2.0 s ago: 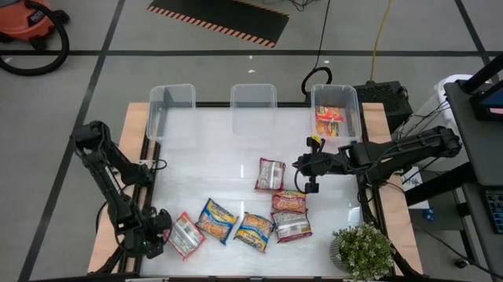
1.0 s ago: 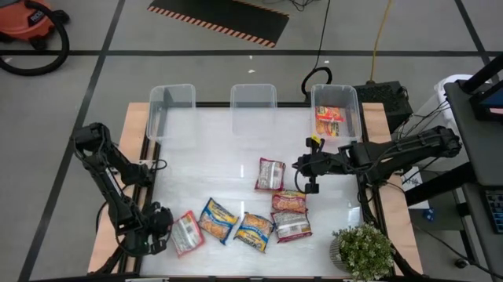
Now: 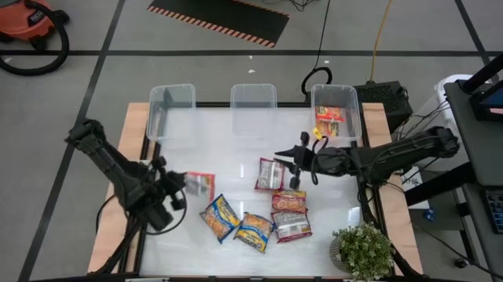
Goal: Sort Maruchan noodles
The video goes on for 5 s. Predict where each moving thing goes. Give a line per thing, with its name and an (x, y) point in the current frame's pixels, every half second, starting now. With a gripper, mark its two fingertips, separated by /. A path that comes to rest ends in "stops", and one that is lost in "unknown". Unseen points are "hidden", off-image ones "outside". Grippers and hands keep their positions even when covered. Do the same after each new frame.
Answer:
red-orange noodle packet: (199, 186) (227, 163) (239, 165) (249, 168) (251, 167) (253, 165) (254, 163) (254, 163) (270, 147) (295, 120) (320, 93)
robot's left gripper: (187, 172)/(187, 172) (218, 150)/(218, 150) (232, 152)/(232, 152) (243, 154)/(243, 154) (245, 155)/(245, 155) (245, 154)/(245, 154) (247, 155)/(247, 155) (247, 156)/(247, 157) (231, 159)/(235, 168) (225, 169)/(228, 179) (229, 173)/(232, 183)
robot's right gripper: (274, 159)/(275, 155) (252, 169)/(256, 157) (251, 165)/(256, 153) (254, 168)/(257, 157) (253, 170)/(256, 160) (252, 173)/(255, 162) (253, 170)/(256, 160) (255, 165)/(257, 159) (260, 160)/(261, 154) (300, 131)/(302, 124) (329, 95)/(332, 89)

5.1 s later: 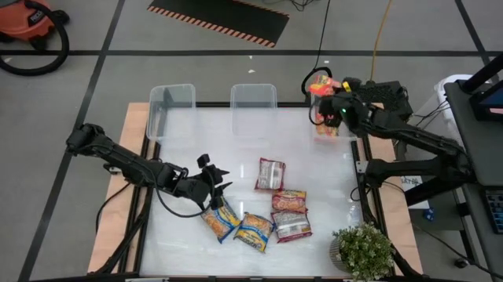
red-orange noodle packet: (325, 88) (327, 102) (328, 110) (329, 112) (330, 111) stops
robot's left gripper: (229, 173)/(232, 182) (229, 173)/(232, 182) (229, 173)/(232, 182) (229, 172)/(232, 182) (230, 171)/(233, 180) (230, 170)/(233, 179) (240, 175)/(241, 185) (249, 181)/(250, 194) (254, 183)/(255, 197) (257, 182)/(257, 191) (259, 186)/(259, 186)
robot's right gripper: (331, 93)/(333, 87) (333, 103)/(334, 98) (333, 113)/(334, 105) (334, 115)/(336, 106) (336, 126)/(337, 120) (338, 118)/(341, 112) (323, 134)/(326, 128) (299, 145)/(301, 138) (294, 149)/(296, 142) (293, 153)/(295, 146) (293, 155)/(295, 148)

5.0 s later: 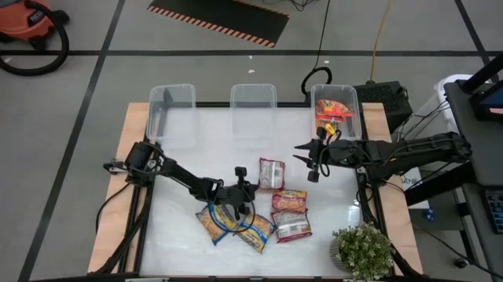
maroon noodle packet: (271, 174) (262, 163) (254, 151) (251, 144) (254, 146) (251, 141) (253, 143) (254, 144) (256, 148) (260, 159) (262, 164)
robot's left gripper: (259, 186)/(259, 186) (260, 167)/(260, 168) (251, 140)/(251, 140) (250, 135)/(250, 135) (250, 138)/(250, 139) (249, 132)/(249, 132) (251, 134)/(251, 134) (252, 139)/(252, 139) (247, 139)/(249, 144) (241, 140)/(245, 149) (239, 147)/(242, 155)
robot's right gripper: (293, 155)/(295, 148) (290, 160)/(291, 153) (273, 167)/(274, 156) (259, 162)/(264, 148) (258, 154)/(264, 143) (256, 158)/(261, 145) (256, 155)/(261, 143) (257, 153)/(260, 145) (262, 150)/(265, 143) (266, 153)/(268, 147) (276, 170)/(276, 162)

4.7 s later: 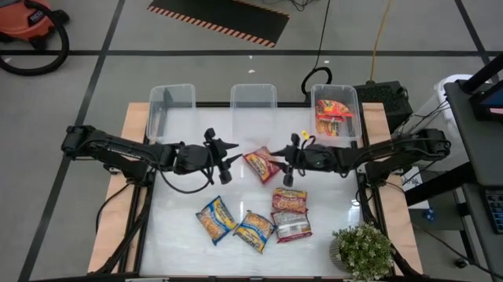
maroon noodle packet: (263, 164) (262, 164) (261, 164) (261, 164) (260, 163) (263, 159) (275, 152) (287, 144) stops
robot's left gripper: (239, 145)/(242, 154) (240, 146)/(242, 155) (241, 140)/(243, 150) (241, 140)/(243, 149) (240, 142)/(243, 151) (240, 143)/(243, 152) (244, 156)/(246, 165) (251, 162)/(253, 172) (252, 154)/(254, 163) (252, 148)/(254, 157) (252, 148)/(254, 157)
robot's right gripper: (268, 160)/(269, 154) (277, 174)/(278, 165) (276, 173)/(277, 163) (274, 169)/(275, 162) (273, 164)/(273, 164) (272, 161)/(272, 161) (278, 147)/(278, 147) (282, 150)/(283, 150) (288, 164)/(289, 158) (281, 161)/(281, 154) (280, 152)/(280, 152)

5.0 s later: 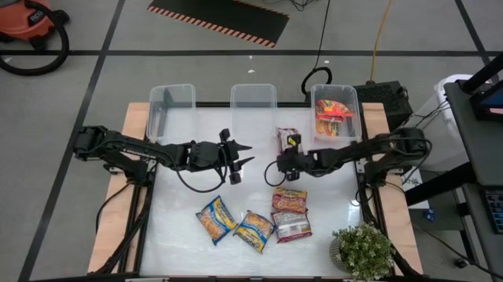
maroon noodle packet: (288, 142) (287, 144) (288, 144) (288, 144) (287, 143) (284, 159) (282, 165) stops
robot's left gripper: (252, 148)/(254, 157) (256, 157)/(257, 167) (255, 158)/(256, 167) (254, 155)/(255, 165) (254, 154)/(255, 163) (254, 154)/(256, 163) (258, 163)/(258, 171) (265, 172)/(263, 185) (273, 165)/(272, 178) (277, 161)/(276, 174) (277, 163)/(276, 170)
robot's right gripper: (280, 152)/(280, 152) (279, 158)/(279, 158) (278, 163)/(278, 158) (279, 163)/(279, 155) (282, 158)/(282, 158) (279, 179)/(279, 179) (272, 182)/(272, 182) (273, 178)/(273, 178) (274, 176)/(274, 176) stops

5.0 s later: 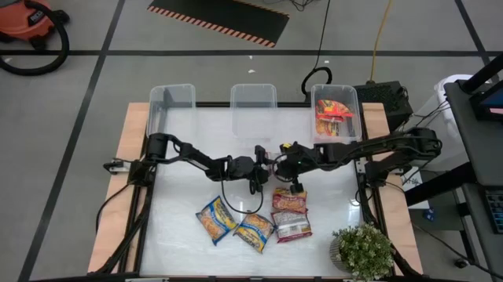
maroon noodle packet: (281, 164) (280, 164) (270, 144) (254, 118) (253, 110) (254, 114) (257, 128) stops
robot's left gripper: (277, 163)/(276, 170) (277, 164)/(277, 170) (271, 149)/(273, 157) (249, 110)/(252, 118) (248, 101)/(249, 106) (250, 109)/(252, 113) (248, 105)/(251, 113) (250, 108)/(253, 118) (232, 139)/(234, 152) (228, 163)/(229, 177) (226, 171)/(227, 186)
robot's right gripper: (274, 174)/(274, 174) (282, 168)/(282, 168) (296, 156)/(296, 156) (297, 160)/(297, 160) (298, 160)/(298, 160) (298, 163)/(298, 163) (298, 163)/(298, 163) (297, 163)/(297, 163) (292, 198)/(292, 193) (297, 217)/(295, 206) (297, 214)/(296, 202)

